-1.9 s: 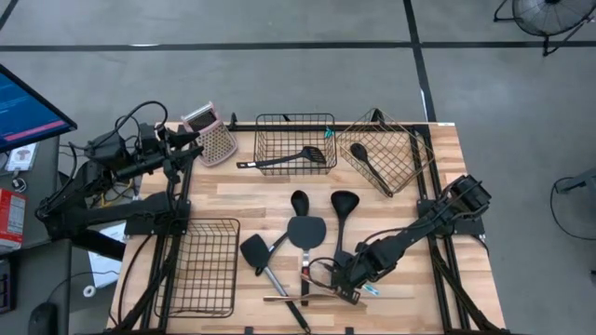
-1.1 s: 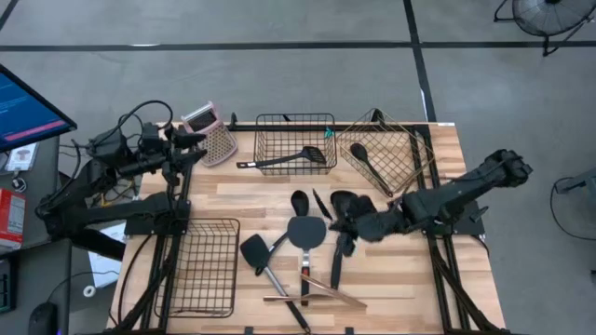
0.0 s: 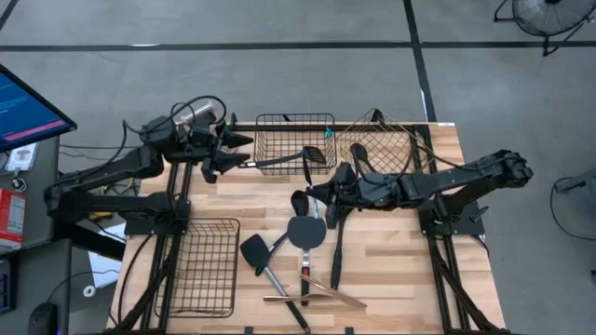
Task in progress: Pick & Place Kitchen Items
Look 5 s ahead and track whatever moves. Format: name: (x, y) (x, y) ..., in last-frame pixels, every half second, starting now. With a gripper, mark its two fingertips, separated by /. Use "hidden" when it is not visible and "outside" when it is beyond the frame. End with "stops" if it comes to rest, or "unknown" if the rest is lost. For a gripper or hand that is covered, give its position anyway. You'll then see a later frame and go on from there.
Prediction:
knife with blue handle: (310, 186) (310, 197) (310, 191) (309, 185) (309, 183) (309, 183) (309, 183) (308, 183) (308, 183) (290, 184) (248, 198)
robot's left gripper: (253, 141)/(250, 155) (253, 146)/(248, 160) (254, 146)/(249, 160) (270, 150)/(264, 165) (292, 163)/(286, 177) (302, 170)/(295, 186) (314, 173)/(307, 190) (318, 178)/(311, 190) (314, 180)/(313, 181) (304, 176)/(304, 177) (248, 185)/(248, 185)
robot's right gripper: (306, 192)/(306, 191) (306, 203)/(306, 202) (307, 203)/(307, 202) (304, 192)/(304, 190) (303, 188)/(304, 187) (304, 189)/(304, 187) (303, 189)/(304, 188) (304, 190)/(305, 189) (304, 190)/(305, 189) (303, 200)/(305, 191) (316, 228)/(319, 217)

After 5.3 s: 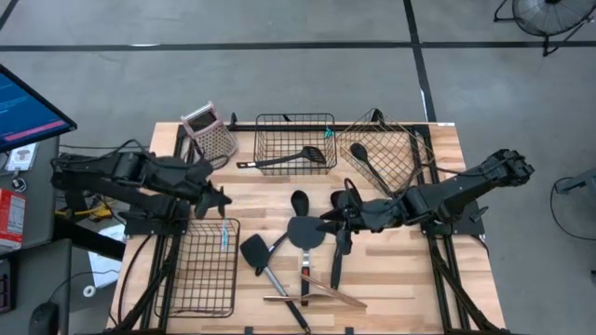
knife with blue handle: (223, 220) (213, 237) (203, 250) (200, 264) (199, 270) stops
copper knife: (334, 292) (334, 292) (334, 292) (334, 292) (334, 292) (334, 292) (334, 292) (335, 290) (334, 285) (323, 273) (303, 253)
robot's left gripper: (231, 201)/(231, 201) (208, 228)/(208, 228) (193, 246)/(194, 249) (201, 243)/(203, 252) (240, 206)/(242, 216) (241, 195)/(245, 207) (245, 209)/(248, 222) (249, 213)/(252, 228) (249, 213)/(252, 228) (252, 210)/(254, 226) (268, 204)/(266, 223)
robot's right gripper: (317, 228)/(320, 218) (319, 227)/(322, 219) (319, 227)/(322, 219) (319, 227)/(322, 218) (338, 265)/(341, 258) (328, 277)/(332, 263) (322, 284)/(325, 270) (316, 287)/(319, 273) (315, 276)/(316, 275) (301, 254)/(301, 254) (273, 210)/(273, 210)

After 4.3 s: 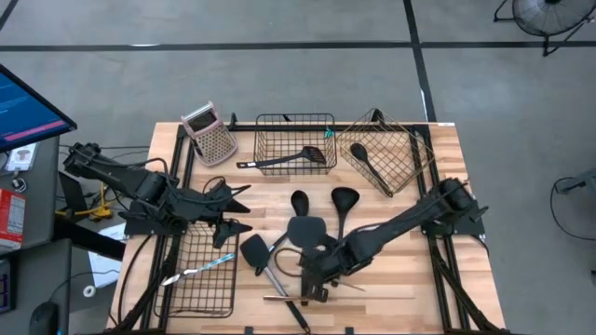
copper knife: (332, 281) (311, 261) (291, 240) (273, 223) (267, 218) (261, 213) (248, 213) (215, 228) (208, 238) (205, 256) (207, 266)
robot's left gripper: (250, 212)/(252, 227) (262, 206)/(260, 224) (279, 210)/(277, 230) (286, 219)/(285, 233) (284, 220)/(284, 220) (283, 213)/(283, 213) (257, 209)/(257, 209) (222, 220)/(222, 220) (218, 233)/(218, 233) (211, 251)/(211, 251) (212, 256)/(212, 256)
robot's right gripper: (309, 272)/(309, 272) (284, 221)/(284, 221) (261, 211)/(261, 211) (259, 212)/(259, 212) (258, 214)/(258, 214) (259, 216)/(261, 206) (287, 223)/(288, 208) (301, 247)/(304, 235) (299, 260)/(303, 248) stops

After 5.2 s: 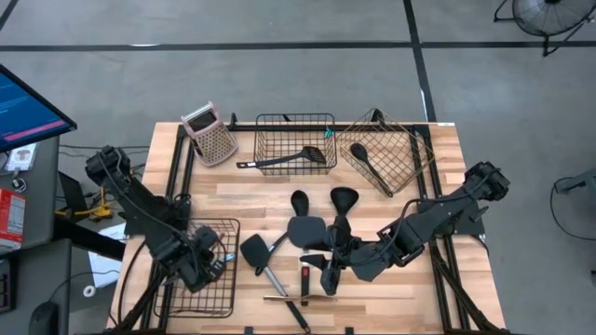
knife with blue handle: (198, 270) (203, 273) (208, 276) stops
copper knife: (209, 266) (218, 263) (225, 262) stops
robot's left gripper: (210, 259)/(210, 259) (209, 257)/(210, 257) (203, 259)/(210, 264) (216, 262)/(221, 267) (234, 242)/(235, 246) (236, 244)/(238, 249) (235, 249)/(236, 255) (256, 273)/(255, 284) (279, 285)/(275, 303) (278, 293)/(274, 311) (276, 292)/(273, 308)
robot's right gripper: (301, 258)/(305, 247) (301, 256)/(305, 245) (301, 254)/(304, 243) (302, 255)/(306, 245) (329, 299)/(329, 284) (318, 310)/(316, 288) (295, 310)/(294, 288) (316, 333)/(315, 308) outside/(331, 310) stops

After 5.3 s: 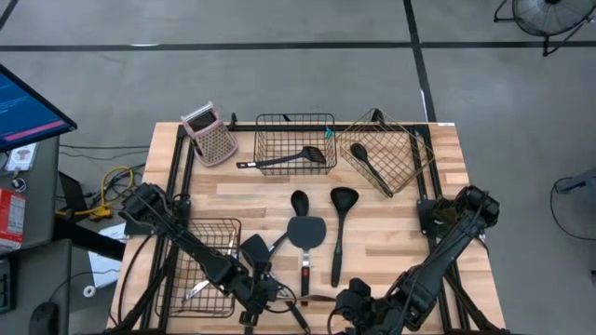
copper knife: (301, 298) (301, 300) (303, 295) (276, 276) (250, 258) (226, 248) (210, 265) (194, 263) (186, 266) (190, 276) (199, 275)
robot's left gripper: (272, 294)/(269, 308) (272, 292)/(270, 301) (273, 293)/(273, 295) (275, 283)/(275, 285) (239, 249)/(239, 250) (187, 263)/(187, 264) (170, 266)/(169, 268) (150, 248)/(150, 250) (148, 252)/(147, 253) (158, 266)/(157, 268) (175, 264)/(174, 265)
robot's right gripper: outside/(334, 313) outside/(334, 313) outside/(334, 313) outside/(335, 317) outside/(346, 315) outside/(347, 314) outside/(347, 313) outside/(342, 306) (330, 318)/(334, 290) stops

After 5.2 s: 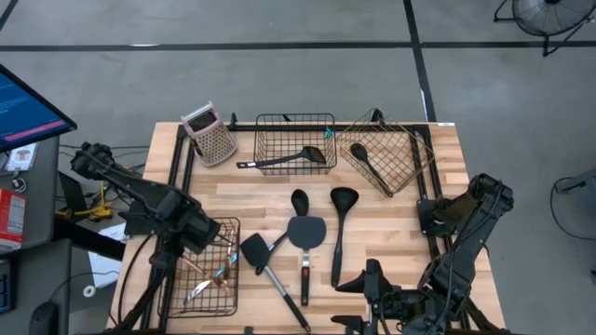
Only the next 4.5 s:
copper knife: (203, 273) (201, 276) (200, 276) (204, 278) (213, 275) stops
robot's left gripper: (176, 258)/(175, 260) (173, 258)/(172, 259) (176, 258)/(174, 259) (182, 249)/(179, 253) (179, 245)/(175, 255) (226, 267)/(218, 276) (276, 272)/(269, 287) (284, 282)/(275, 299) (285, 282)/(277, 298) (281, 273)/(273, 288)
robot's right gripper: (332, 317)/(336, 289) (332, 316)/(337, 288) (332, 316)/(337, 288) (333, 316)/(337, 289) (334, 320)/(338, 292) (335, 311)/(342, 287) (341, 316)/(348, 294) outside/(371, 318) stops

